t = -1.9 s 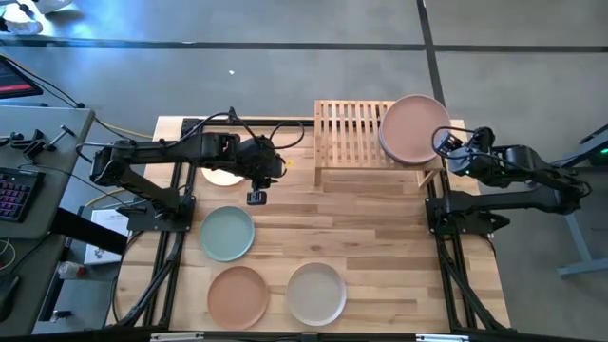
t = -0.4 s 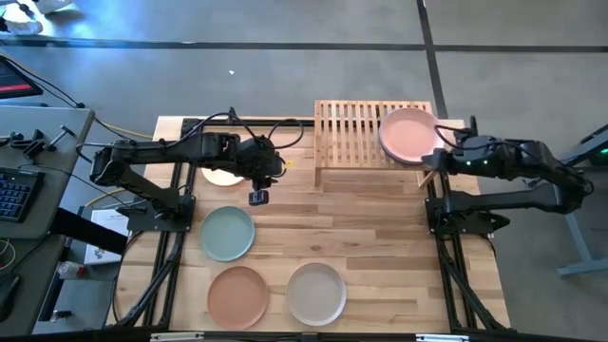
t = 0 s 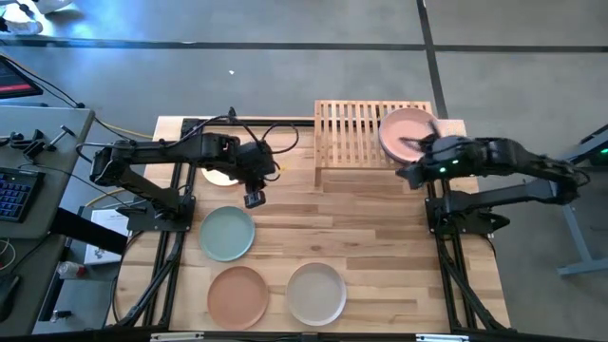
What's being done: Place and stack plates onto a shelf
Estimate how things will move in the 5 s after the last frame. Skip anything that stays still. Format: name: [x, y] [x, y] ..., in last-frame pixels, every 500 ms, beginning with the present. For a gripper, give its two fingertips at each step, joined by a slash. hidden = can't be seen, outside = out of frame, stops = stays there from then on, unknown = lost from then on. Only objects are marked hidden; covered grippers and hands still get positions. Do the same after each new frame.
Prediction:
pale peach plate: [224, 163] [224, 163] [224, 163] [224, 163] [224, 164] [224, 164] [223, 164] [229, 165] [249, 152] [275, 125] [302, 108]
robot's left gripper: [265, 179]/[266, 184] [250, 182]/[252, 187] [241, 175]/[245, 178] [240, 174]/[244, 177] [240, 177]/[244, 180] [239, 179]/[243, 181] [240, 181]/[242, 182] [243, 185]/[243, 185] [253, 176]/[253, 176] [275, 153]/[275, 153] [293, 138]/[293, 138]
robot's right gripper: [395, 174]/[398, 172] [380, 195]/[383, 192] [371, 197]/[373, 193] [370, 193]/[372, 189] [370, 193]/[372, 189] [369, 193]/[371, 189] [368, 193]/[370, 188] [368, 189]/[371, 185] [368, 186]/[371, 182] [371, 168]/[375, 164] [365, 152]/[370, 148]

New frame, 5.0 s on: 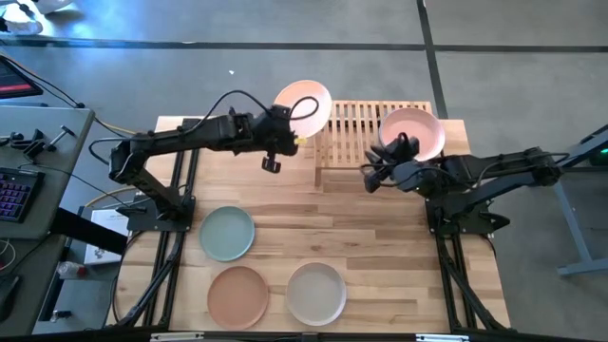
pale peach plate: [302, 108] [320, 116] [336, 123] [343, 128] [344, 131] [343, 132] [341, 133] [336, 126] stops
robot's left gripper: [293, 138]/[293, 138] [309, 137]/[309, 138] [315, 146]/[315, 147] [321, 148]/[320, 148] [321, 149]/[320, 150] [321, 151]/[320, 151] [320, 152]/[320, 152] [316, 147]/[315, 147] stops
robot's right gripper: [365, 152]/[370, 148] [363, 148]/[368, 144] [361, 152]/[365, 148] [362, 153]/[366, 149] [362, 153]/[366, 149] [361, 154]/[365, 150] [361, 136]/[366, 132] [359, 108]/[364, 105] [357, 106]/[364, 101] [357, 116]/[364, 111] [361, 111]/[368, 107]

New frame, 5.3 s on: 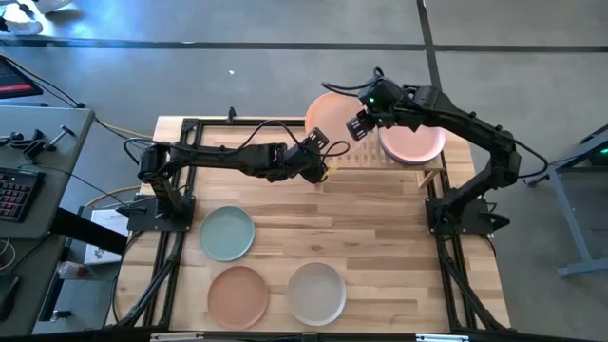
pale peach plate: [336, 122] [336, 122] [337, 123] [338, 125] [337, 123] [344, 135] [348, 143] stops
robot's left gripper: [318, 144]/[317, 145] [318, 145]/[318, 145] [318, 143]/[317, 144] [315, 141]/[313, 145] [309, 132]/[309, 136] [304, 130]/[304, 133] [293, 139]/[293, 141] [286, 148]/[285, 150] stops
robot's right gripper: [360, 117]/[367, 112] [364, 114]/[364, 113] [365, 114]/[365, 114] [366, 114]/[366, 114] [368, 111]/[368, 111] [370, 111]/[370, 111] [359, 126]/[359, 126] [351, 143]/[351, 143] [351, 142]/[351, 142] [351, 133]/[351, 133] [352, 126]/[352, 126]

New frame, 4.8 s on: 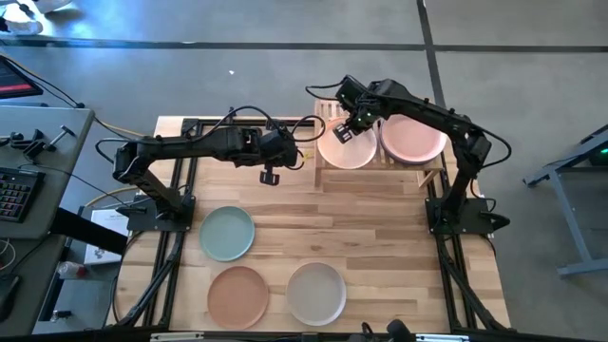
robot's left gripper: [286, 149]/[285, 151] [286, 149]/[285, 151] [286, 149]/[285, 151] [275, 154]/[275, 157] [247, 180]/[247, 182] [231, 193]/[232, 195] [238, 196]/[238, 198] [238, 197]/[237, 201] [241, 205]/[241, 210] [239, 207]/[238, 212] [238, 209]/[238, 212]
robot's right gripper: [352, 130]/[352, 130] [354, 121]/[354, 121] [353, 116]/[353, 116] [347, 128]/[347, 128] [347, 171]/[347, 171] [346, 203]/[346, 203] [349, 220]/[349, 220] stops

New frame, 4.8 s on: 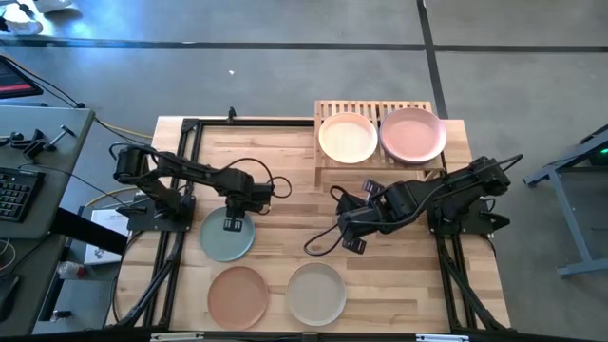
teal plate: [227, 234] [230, 237] [240, 226] [247, 204] [255, 188] [264, 182] [274, 177] [279, 166] [285, 155] [287, 152] [289, 150]
robot's left gripper: [238, 208]/[237, 213] [238, 210]/[238, 211] [246, 198]/[246, 198] [245, 169]/[245, 169] [246, 158]/[246, 158] [248, 157]/[248, 157] [253, 156]/[253, 156] [262, 139]/[262, 139] stops
robot's right gripper: [349, 217]/[349, 217] [349, 217]/[349, 217] [345, 196]/[345, 196] [345, 179]/[345, 179] [338, 180]/[338, 180] [326, 179]/[327, 172] [301, 169]/[303, 162] [294, 145]/[297, 139] [297, 139]/[300, 133] [304, 142]/[307, 135] [308, 140]/[311, 134]

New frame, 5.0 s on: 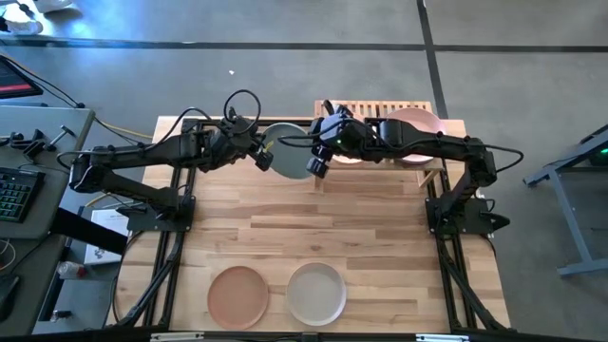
teal plate: [289, 150] [293, 151] [296, 153] [298, 156] [307, 151] [322, 141] [331, 134] [335, 129] [340, 124] [343, 125] [345, 129]
robot's left gripper: [264, 135]/[264, 135] [270, 137]/[270, 137] [273, 134]/[273, 135] [274, 134]/[275, 137] [272, 134]/[275, 139] [258, 128]/[261, 133] [252, 130]/[255, 136] [241, 110]/[245, 115] [235, 103]/[239, 108] stops
robot's right gripper: [308, 140]/[311, 134] [315, 138]/[319, 133] [317, 136]/[318, 136] [320, 138]/[320, 138] [328, 140]/[328, 140] [342, 131]/[342, 131] [368, 112]/[368, 112] [363, 99]/[363, 99] [363, 108]/[363, 108] [366, 115]/[366, 115] [367, 118]/[367, 118]

